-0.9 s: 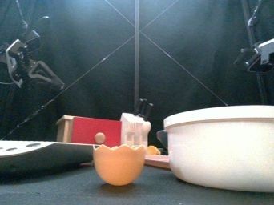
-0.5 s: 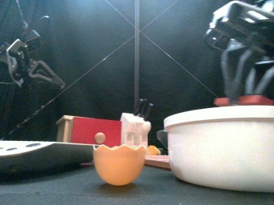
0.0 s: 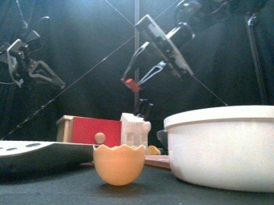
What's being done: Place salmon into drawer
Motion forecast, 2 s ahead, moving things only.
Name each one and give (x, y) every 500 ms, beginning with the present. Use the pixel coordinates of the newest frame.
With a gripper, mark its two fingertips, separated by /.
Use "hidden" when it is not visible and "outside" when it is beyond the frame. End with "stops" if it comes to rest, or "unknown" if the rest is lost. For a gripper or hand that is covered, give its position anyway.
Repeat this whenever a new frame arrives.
red toy salmon piece: (131, 85) (96, 89) (99, 102) (103, 115) hidden
right gripper: (123, 80)/(137, 86) (90, 86)/(99, 92) (96, 102)/(103, 103) (99, 115)/(107, 115) (95, 112)/(105, 114)

